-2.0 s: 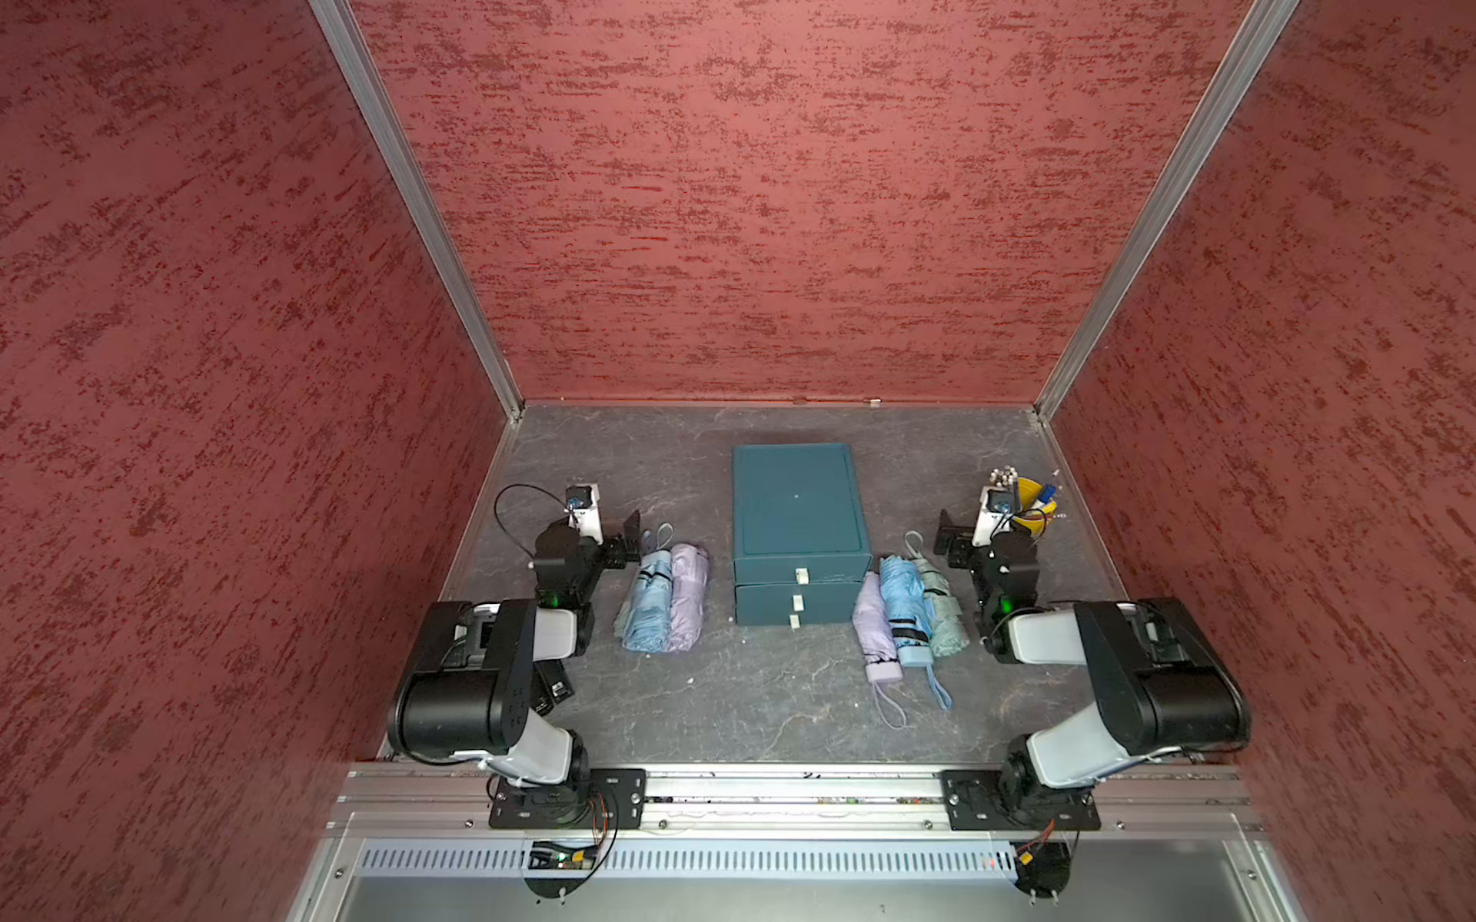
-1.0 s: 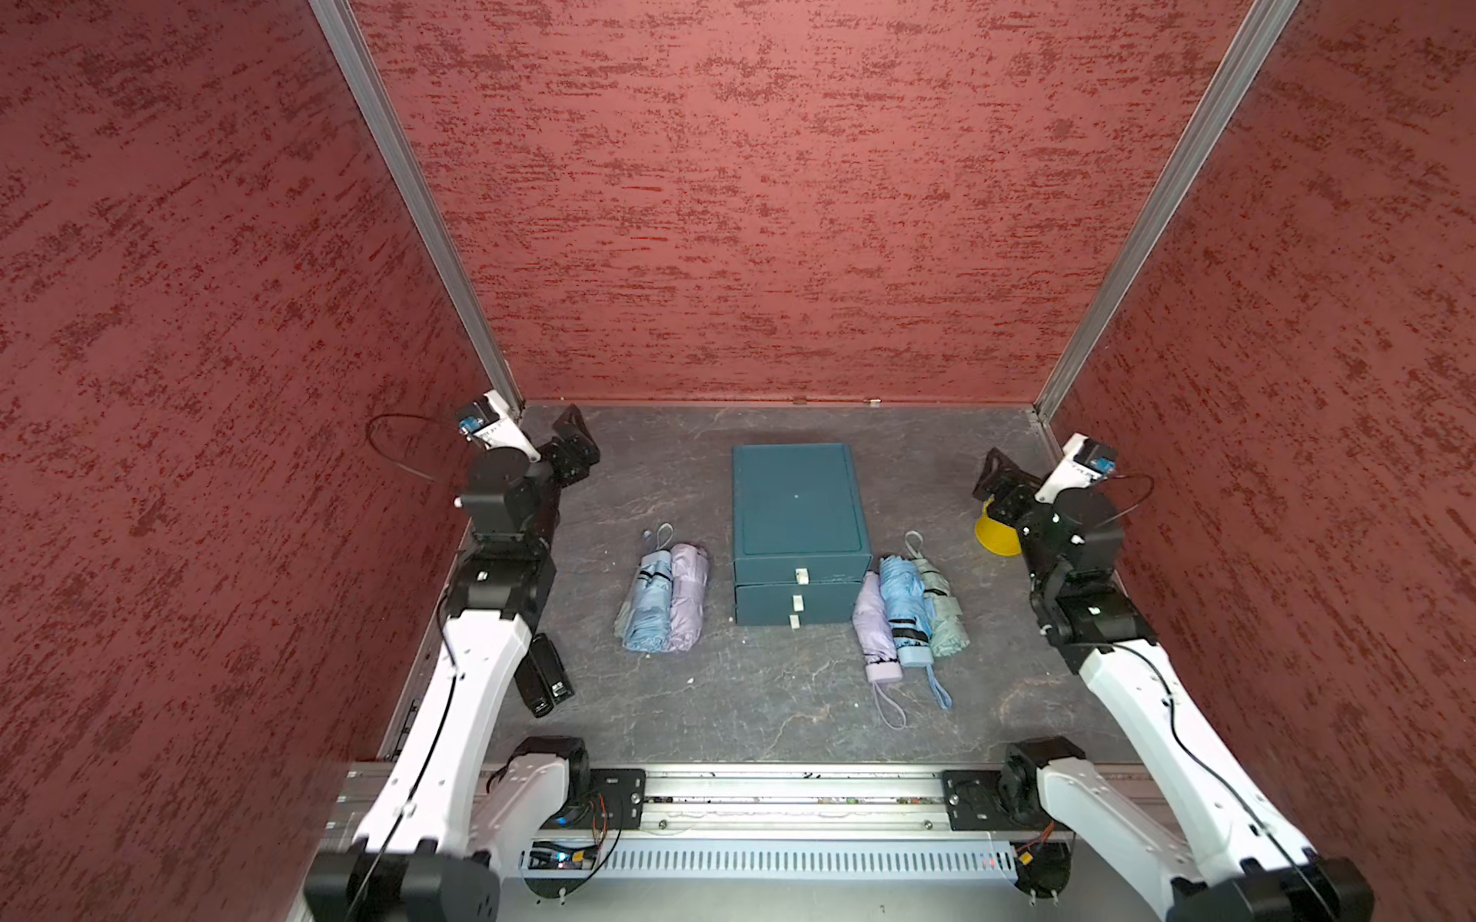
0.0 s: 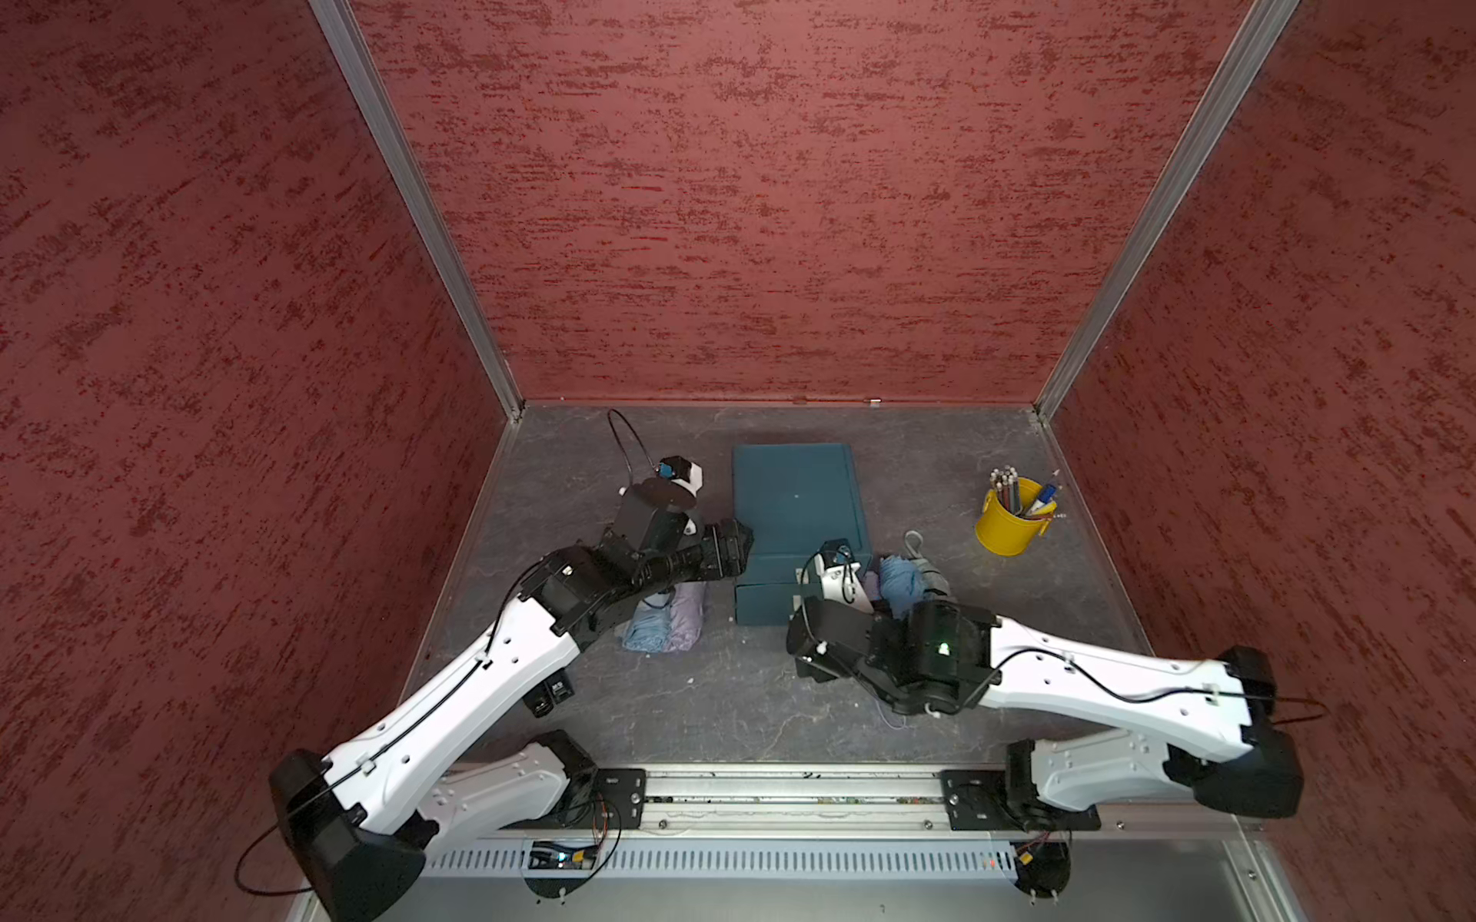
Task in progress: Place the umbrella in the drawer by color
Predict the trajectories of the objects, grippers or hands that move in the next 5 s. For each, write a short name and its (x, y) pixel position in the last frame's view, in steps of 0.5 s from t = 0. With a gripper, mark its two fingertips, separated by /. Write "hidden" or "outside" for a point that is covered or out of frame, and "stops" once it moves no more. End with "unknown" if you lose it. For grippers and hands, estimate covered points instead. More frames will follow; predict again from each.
teal upper drawer: (800, 519) (800, 519) (800, 519) (798, 512) (803, 558) (807, 595) stops
robot's left gripper: (704, 540)/(753, 536) (720, 535)/(761, 533) (720, 528)/(756, 527) (730, 511)/(756, 510) (730, 498)/(750, 495) (731, 486)/(749, 483) (729, 484)/(751, 481) (710, 490)/(740, 486) (685, 541)/(712, 537) (702, 548)/(727, 544) (707, 549)/(732, 545)
robot's right gripper: (794, 630)/(849, 617) (780, 592)/(813, 586) (794, 581)/(802, 579) (797, 571)/(800, 571) (806, 627)/(809, 626) (807, 670)/(810, 670) (802, 680)/(845, 661) (918, 599)/(972, 605) (892, 617)/(931, 622) (894, 623)/(913, 625) (914, 618)/(915, 619)

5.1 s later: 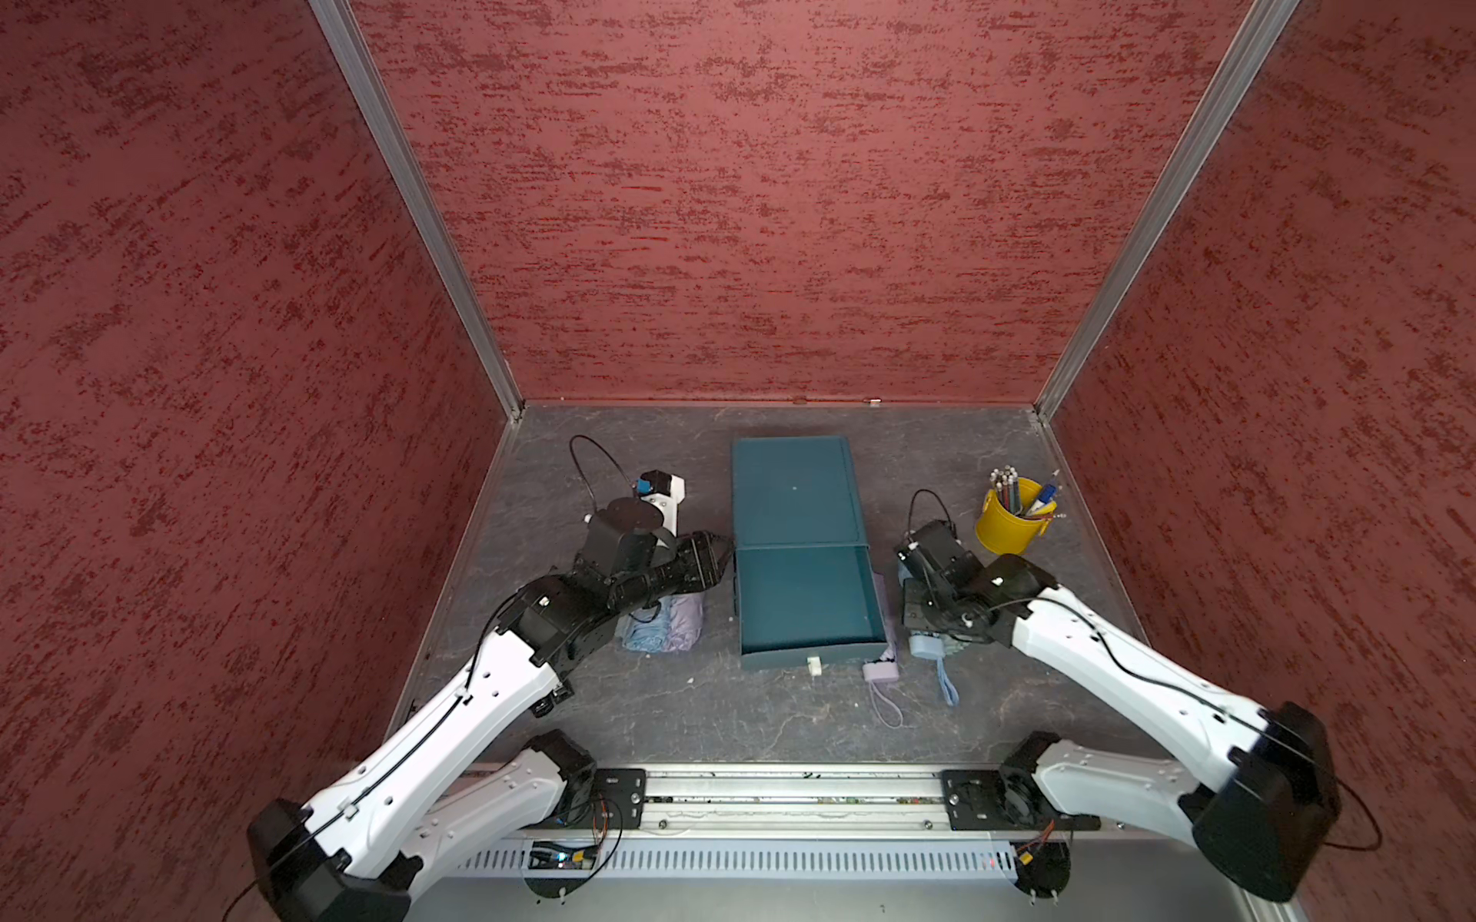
blue folded umbrella: (918, 599) (929, 509) (826, 597) (796, 604) (777, 604) stops
robot's left gripper: (709, 548)/(734, 545) (724, 547)/(753, 546) (727, 547)/(756, 546) (727, 544)/(758, 543) (728, 545)/(759, 544) (729, 546)/(760, 545) (726, 544)/(757, 542) (699, 544)/(734, 539) (638, 568)/(677, 552) (624, 621)/(665, 602) (634, 622)/(661, 608)
robot's right gripper: (922, 606)/(923, 606) (932, 526)/(933, 526) (836, 604)/(837, 604) (800, 610)/(801, 610) (779, 598)/(780, 598) (779, 582)/(780, 582) (763, 583)/(798, 576) (787, 593)/(790, 592) (799, 609)/(825, 600) (788, 613)/(816, 602) (781, 612)/(809, 602)

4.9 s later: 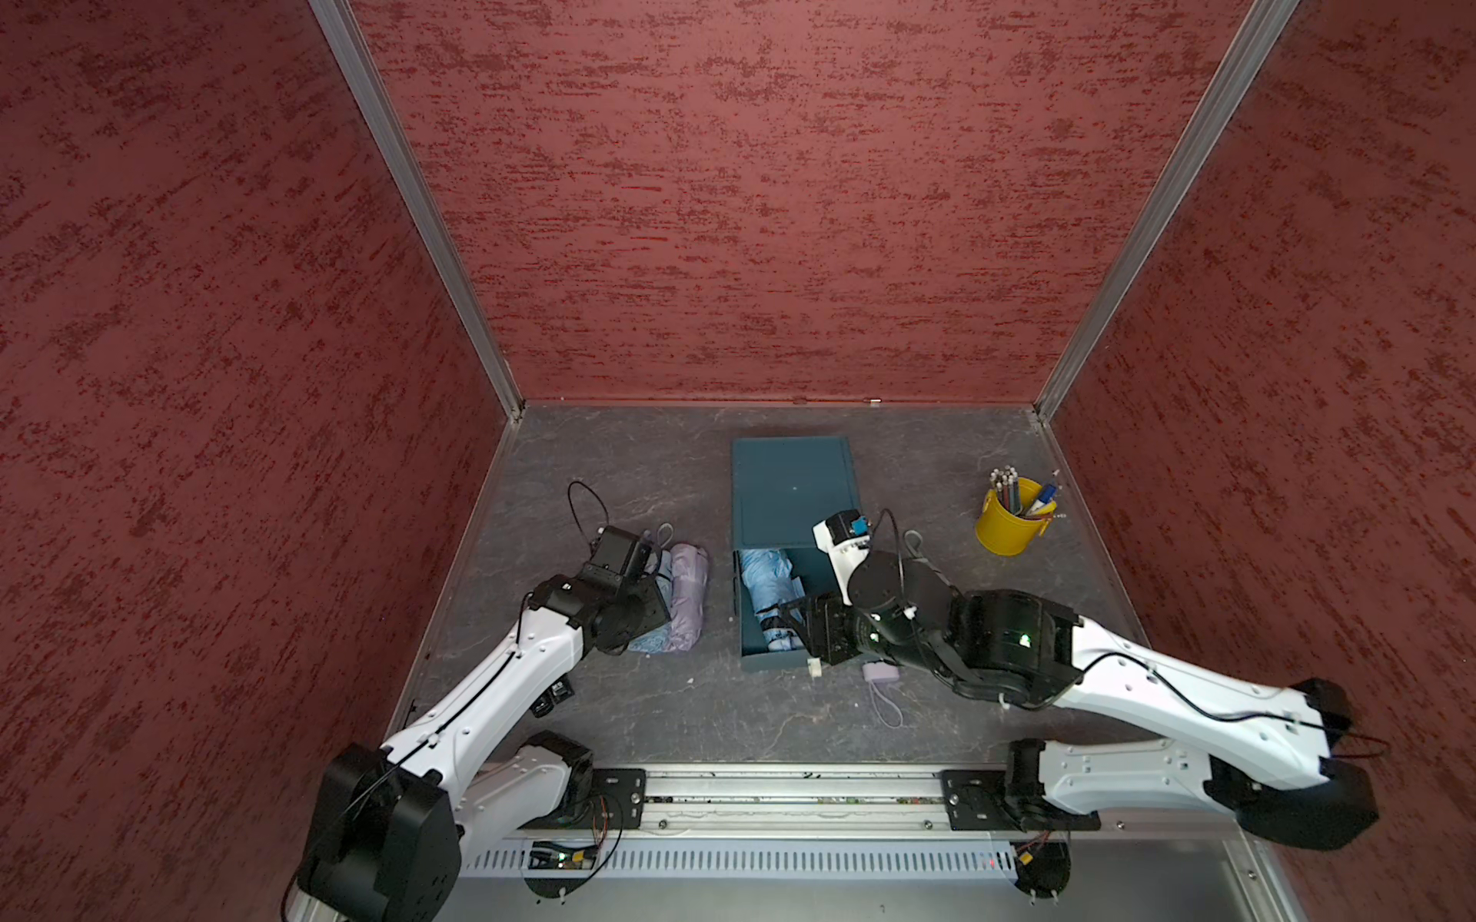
pale blue folded umbrella: (650, 599) (651, 599) (650, 594) (653, 565) (674, 512) (687, 482) (690, 479) (687, 480) (813, 519) (860, 569) (847, 591)
robot's left gripper: (633, 622)/(662, 608) (639, 615)/(653, 609) (645, 604)/(645, 603) (642, 566)/(642, 566) (658, 522)/(659, 522) (667, 510)/(667, 510) (668, 509)/(668, 509) (669, 510)/(669, 510) (666, 505)/(687, 498) (719, 531)/(754, 530) (733, 562)/(764, 565)
robot's right gripper: (781, 612)/(809, 602) (778, 611)/(807, 601) (793, 609)/(821, 600) (777, 613)/(807, 602) (715, 596)/(755, 579) (704, 583)/(752, 562) (672, 549)/(711, 534) (690, 529)/(692, 529) (792, 560)/(797, 559) (856, 633)/(862, 630) (857, 636)/(863, 633)

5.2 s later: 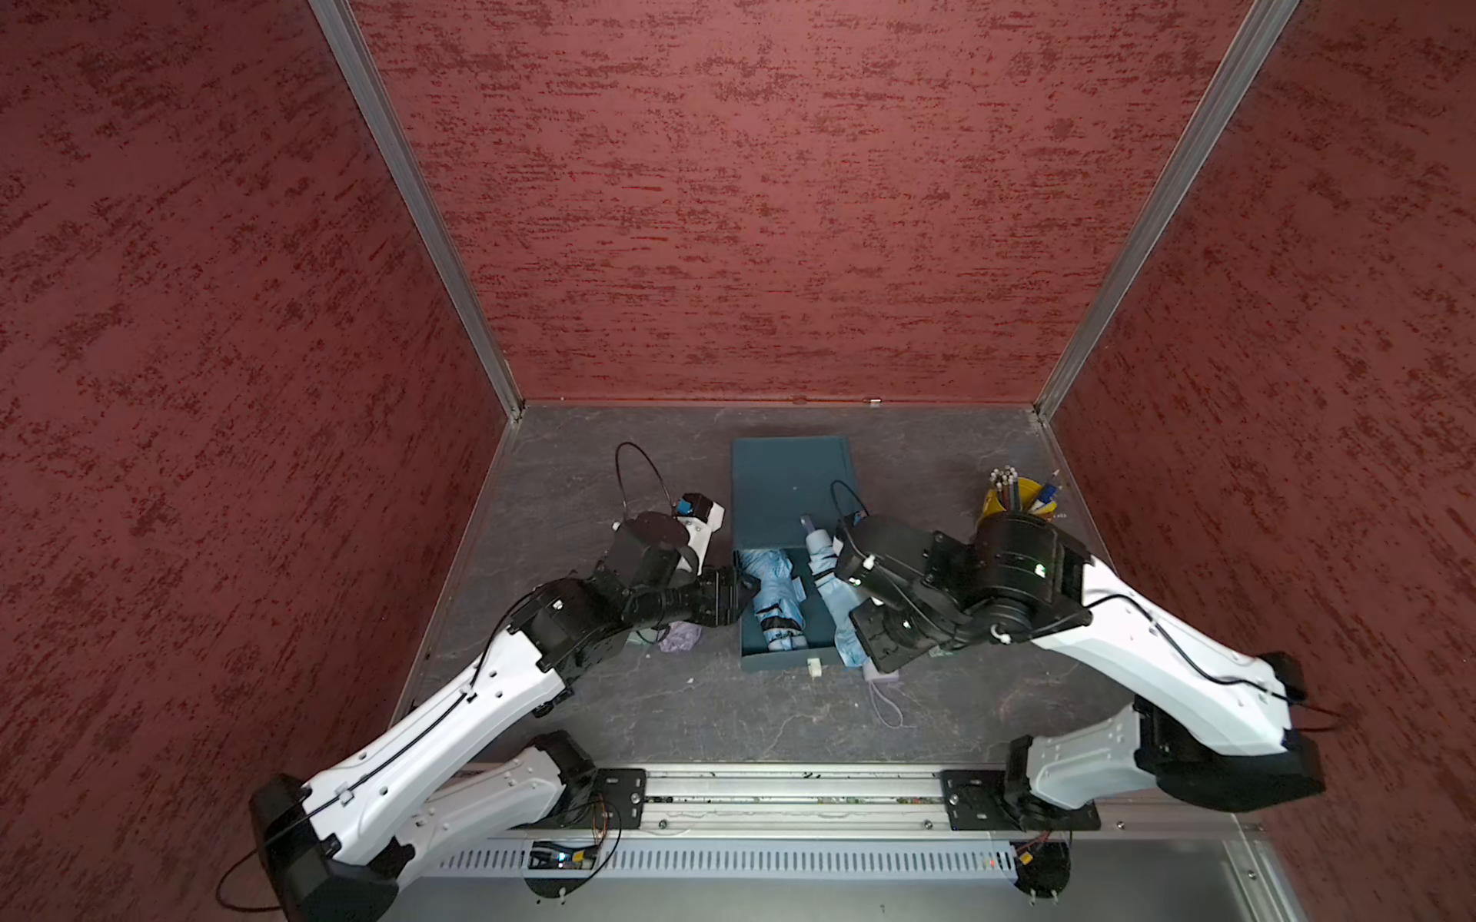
teal upper drawer: (809, 604) (809, 604) (809, 604) (809, 604) (809, 604) (809, 604) (809, 604) (809, 604) (809, 604) (803, 576) (800, 541)
blue folded umbrella: (773, 599) (773, 599) (773, 599) (773, 599) (773, 599) (773, 599) (773, 599) (773, 599) (773, 599) (769, 572) (768, 538)
pale blue folded umbrella: (842, 599) (835, 641) (821, 627) (807, 606) (816, 599) (826, 597) (826, 597) (826, 597) (826, 597) (819, 569) (816, 536)
robot's left gripper: (728, 581)/(759, 586) (735, 594)/(758, 600) (732, 593)/(754, 598) (732, 589)/(753, 594) (732, 588)/(753, 594) (723, 581)/(754, 588) (705, 541)/(740, 540) (711, 531)/(755, 531) (725, 517)/(766, 517) (735, 512)/(761, 512) (737, 510)/(759, 511)
robot's right gripper: (866, 634)/(872, 631) (855, 676)/(860, 674) (827, 655)/(832, 657) (814, 622)/(818, 626) (816, 595)/(837, 610) (839, 590)/(850, 590) (838, 649)/(863, 639) (850, 682)/(885, 662) (787, 707)/(828, 677) (765, 660)/(805, 641) (785, 603)/(802, 599)

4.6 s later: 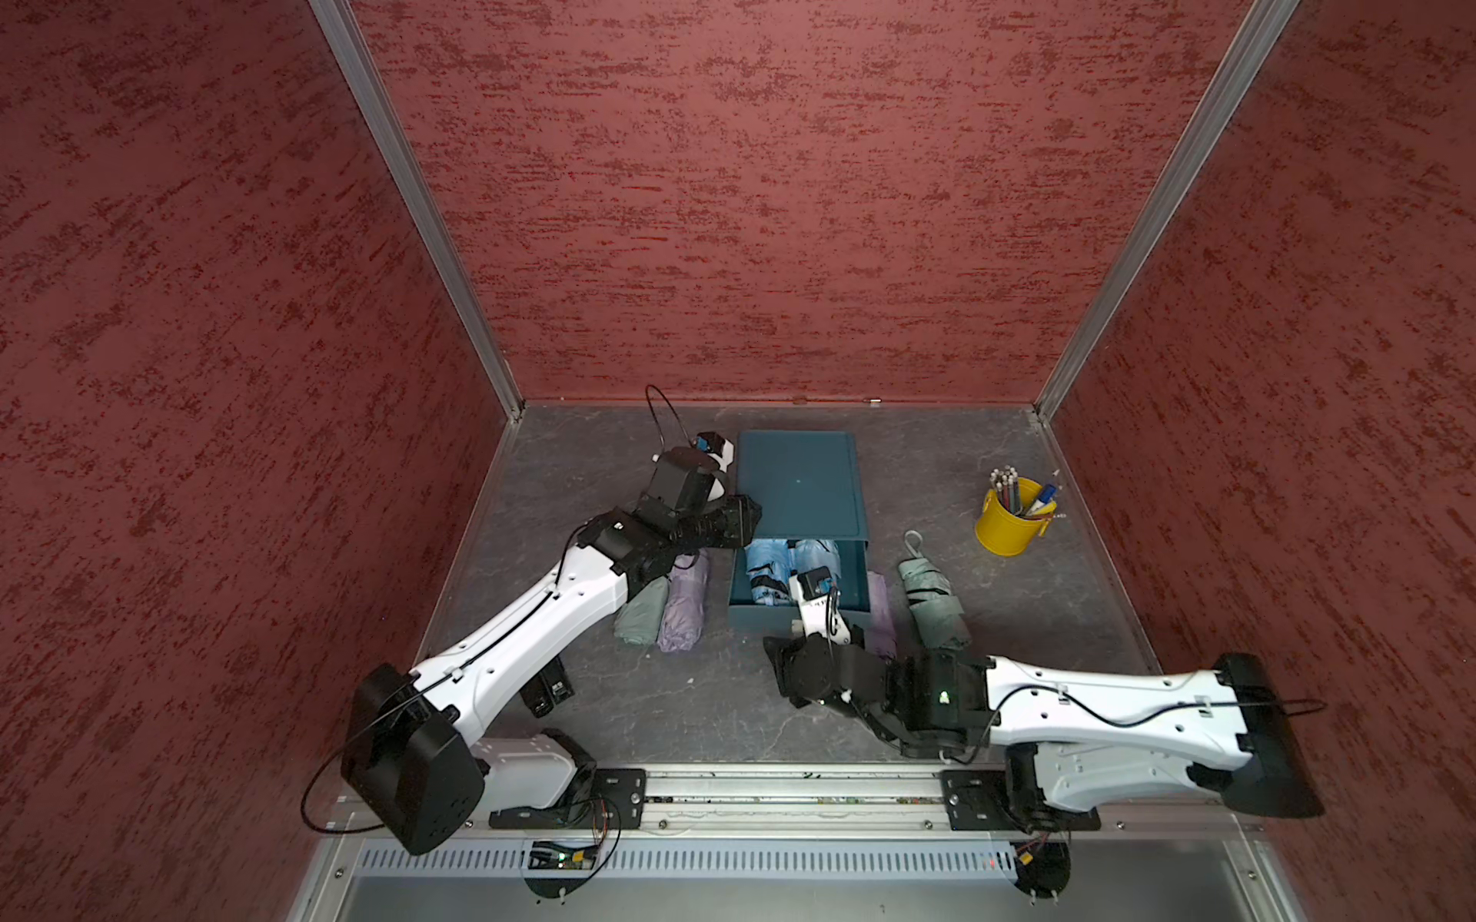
teal upper drawer: (800, 567) (800, 535) (800, 512) stops
blue folded umbrella: (768, 562) (768, 532) hidden hidden hidden hidden hidden hidden hidden hidden hidden
pale blue folded umbrella: (816, 560) (816, 530) hidden hidden hidden hidden hidden hidden hidden hidden hidden
robot's right gripper: (765, 643)/(801, 628) (786, 591)/(802, 588) (765, 557)/(802, 555) (781, 588)/(815, 588) (770, 580)/(785, 582) (797, 600)/(813, 607) (787, 595)/(801, 603) (785, 588)/(798, 597) (788, 586)/(796, 592) (795, 591)/(796, 591) (799, 636)/(800, 636)

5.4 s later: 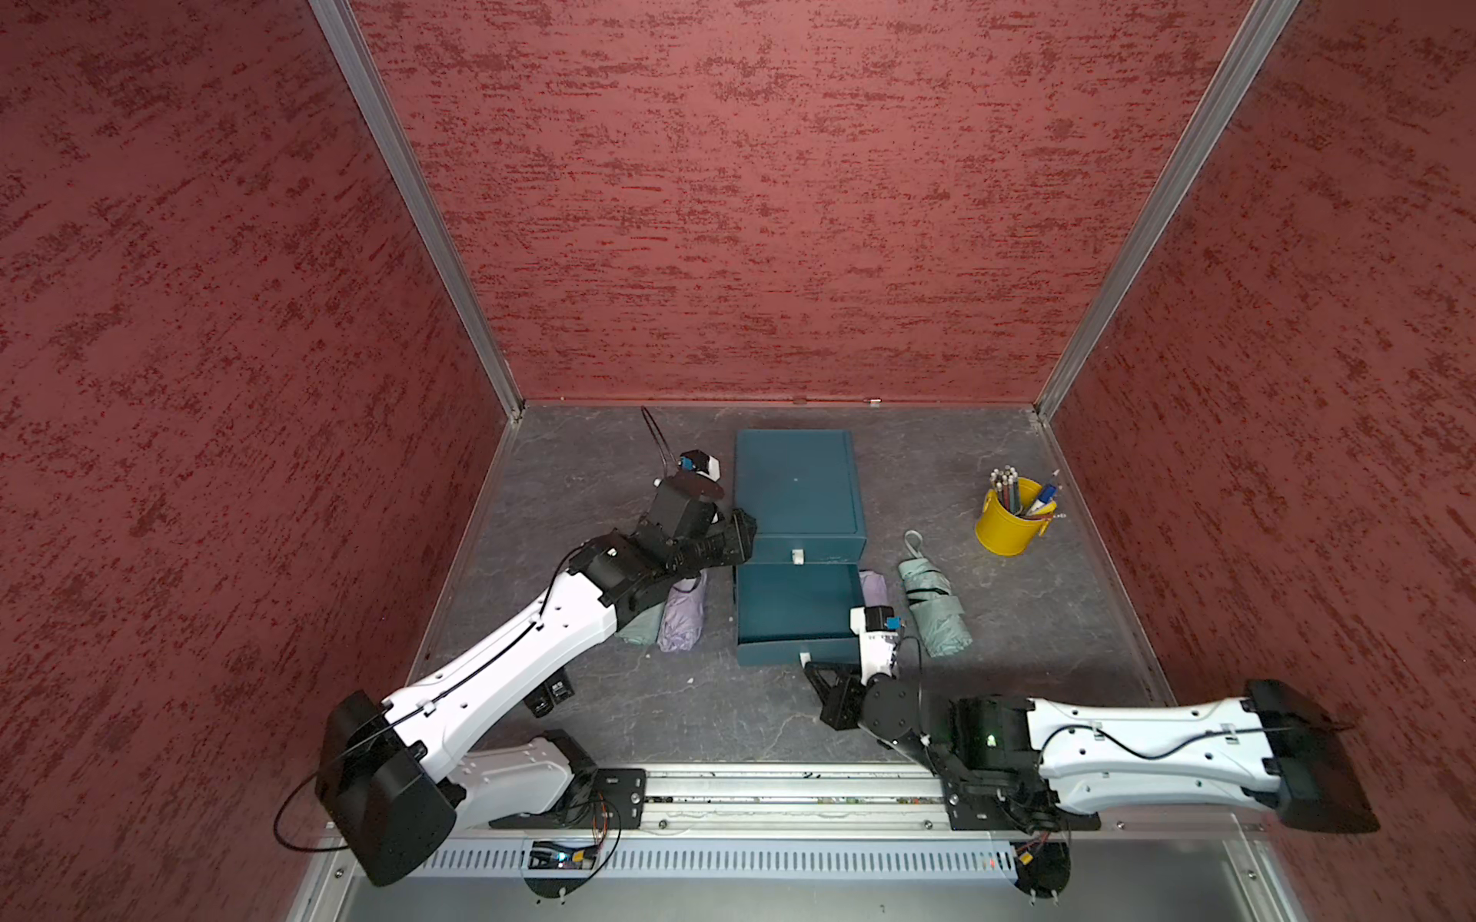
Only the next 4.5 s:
lilac folded umbrella: (874, 625) (874, 625) (874, 625) (874, 625) (874, 625) (883, 628) (895, 632) (895, 632) (895, 631) (903, 602)
robot's right gripper: (807, 670)/(808, 670) (801, 694)/(825, 687) (886, 616)/(931, 620) (863, 653)/(902, 661) (859, 631)/(891, 639) (890, 637)/(892, 638) (924, 575)/(924, 575) (887, 597)/(921, 601) (884, 628)/(913, 631) (905, 620)/(908, 620)

